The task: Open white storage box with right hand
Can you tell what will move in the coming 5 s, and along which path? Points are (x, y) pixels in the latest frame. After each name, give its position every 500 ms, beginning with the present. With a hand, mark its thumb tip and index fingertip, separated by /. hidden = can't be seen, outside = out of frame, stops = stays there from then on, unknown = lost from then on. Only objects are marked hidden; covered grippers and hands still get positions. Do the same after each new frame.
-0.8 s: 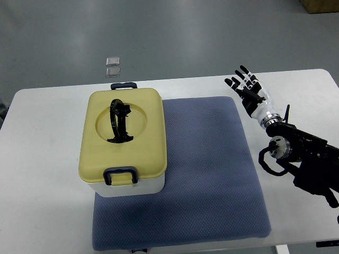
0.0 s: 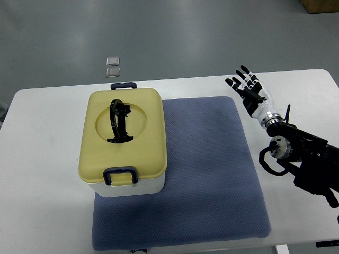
yellow lid with black handle: (123, 134) (123, 134) (123, 134) (123, 134) (123, 134) (123, 134) (123, 134) (123, 134) (123, 134) (125, 135) (126, 117)
white and black robot hand: (237, 90)/(226, 80) (239, 90)/(228, 80) (239, 86)/(228, 76) (201, 51)/(207, 29) (162, 57)/(150, 26) (137, 109)/(82, 88) (135, 126)/(84, 122) (133, 124)/(95, 124) (132, 122)/(107, 126) (130, 123)/(115, 129) (136, 97)/(121, 101)

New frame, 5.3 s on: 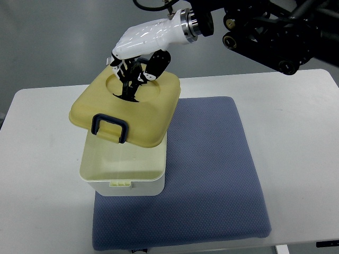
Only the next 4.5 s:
yellow lid with black handle: (126, 105) (185, 79) (207, 95) (209, 107) (214, 123) (211, 135) (207, 145) (210, 151) stops
white storage box: (124, 146) (124, 146) (124, 146) (124, 146) (124, 146) (123, 146) (119, 146) stops
white and black robot hand: (140, 79)/(125, 81) (196, 55)/(185, 55) (222, 74)/(211, 75) (227, 90)/(215, 88) (225, 106)/(214, 104) (217, 117)/(206, 116) (207, 125)/(193, 126) (209, 134)/(181, 123) (204, 121)/(182, 100) (193, 94)/(195, 73)

